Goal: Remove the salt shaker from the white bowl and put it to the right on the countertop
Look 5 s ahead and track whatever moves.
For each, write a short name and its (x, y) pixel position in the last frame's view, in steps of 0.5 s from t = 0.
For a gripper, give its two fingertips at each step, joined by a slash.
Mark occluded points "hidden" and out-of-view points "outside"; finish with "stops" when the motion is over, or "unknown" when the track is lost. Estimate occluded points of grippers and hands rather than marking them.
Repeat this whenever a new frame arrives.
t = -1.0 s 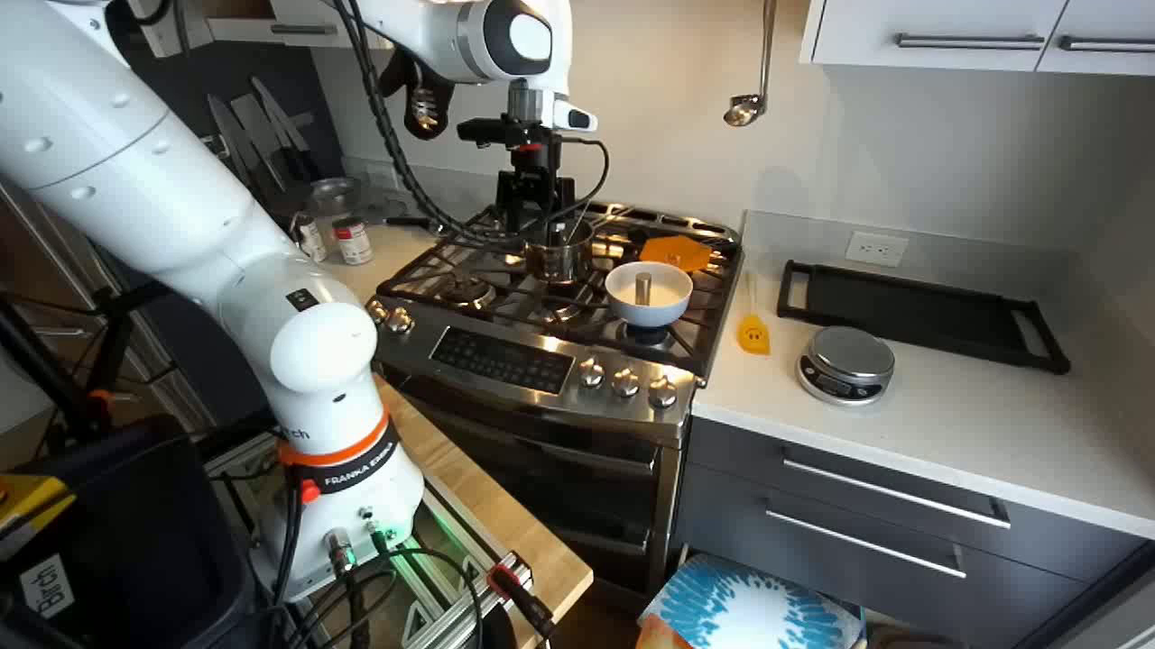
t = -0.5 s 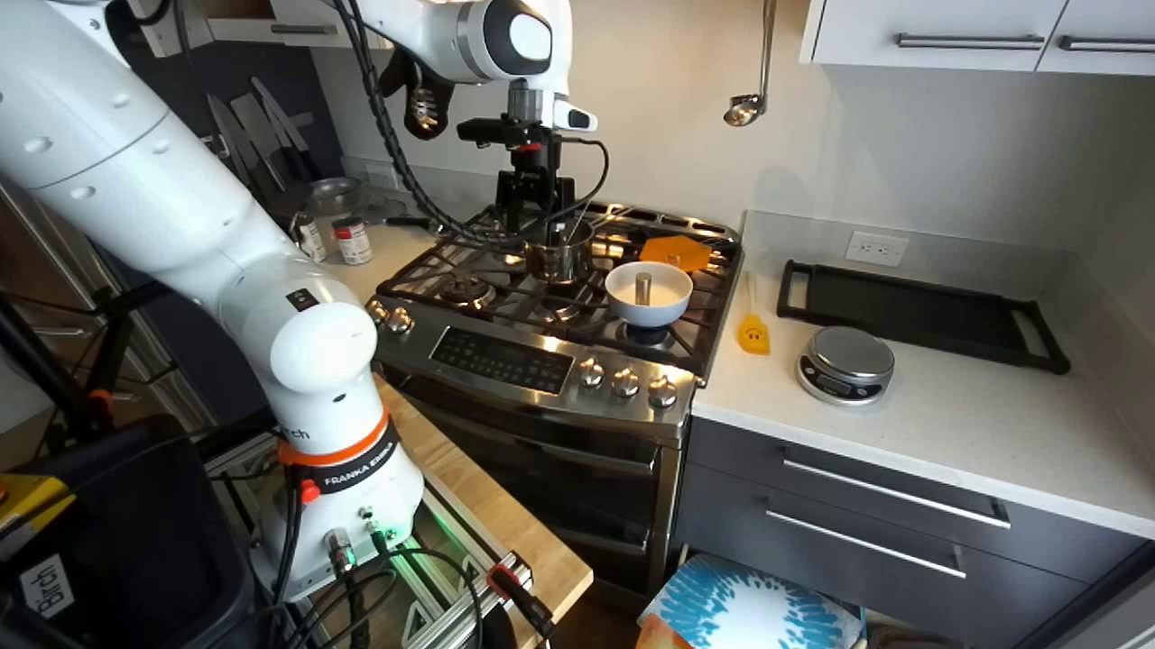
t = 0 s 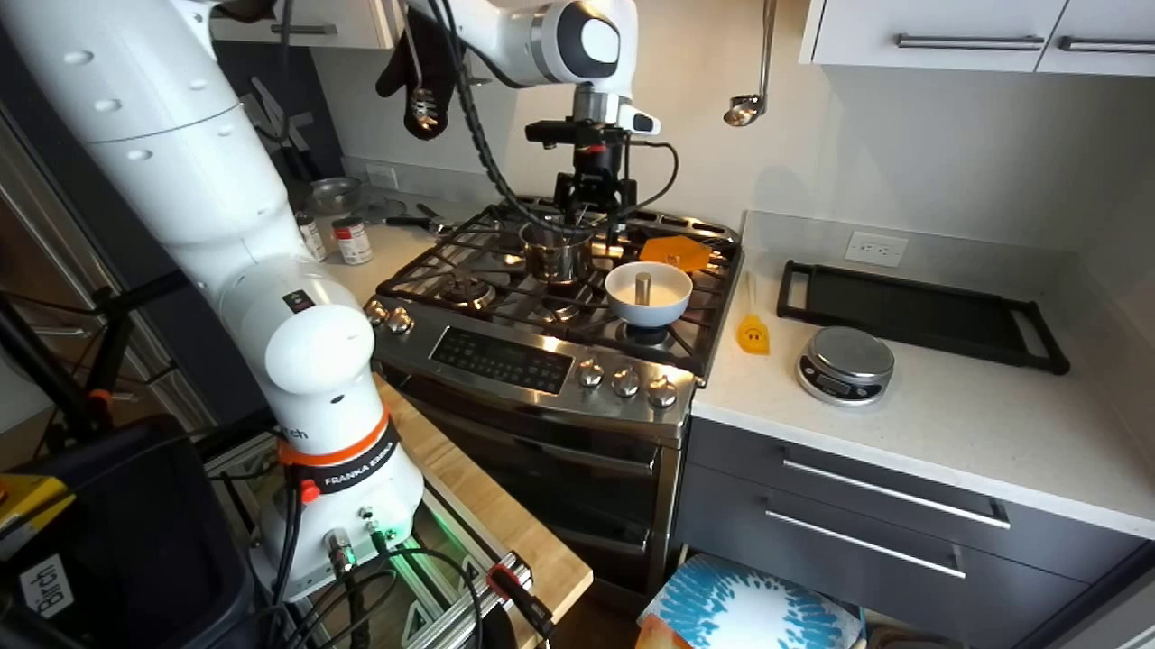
metal salt shaker: (643, 292) (643, 292) (643, 292) (643, 292) (643, 292) (643, 290) (665, 262) (700, 246) (727, 256) (757, 280) (772, 292)
gripper: (612, 246)/(572, 239) (653, 258)/(613, 249) (672, 250)/(634, 242) (661, 271)/(625, 258) (662, 290)/(627, 278) (652, 292)/(637, 287) (670, 265)/(656, 259) (704, 245)/(691, 237) (744, 255)/(732, 246) (766, 282)/(758, 271) (774, 295)/(767, 285)

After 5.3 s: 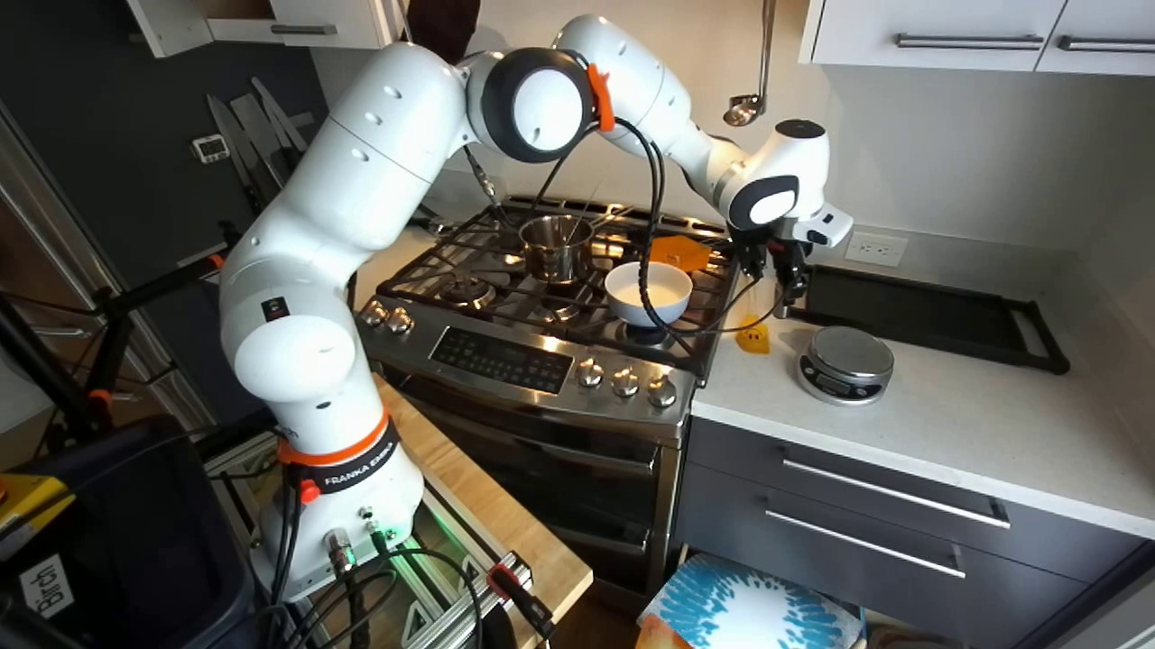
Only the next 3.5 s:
gripper: (789, 304)/(784, 293) (795, 309)/(792, 298) (796, 324)/(793, 313) (799, 323)/(795, 302) (787, 301)/(776, 273) (741, 278)/(718, 252) (661, 258)/(631, 234) (614, 251)/(576, 225)

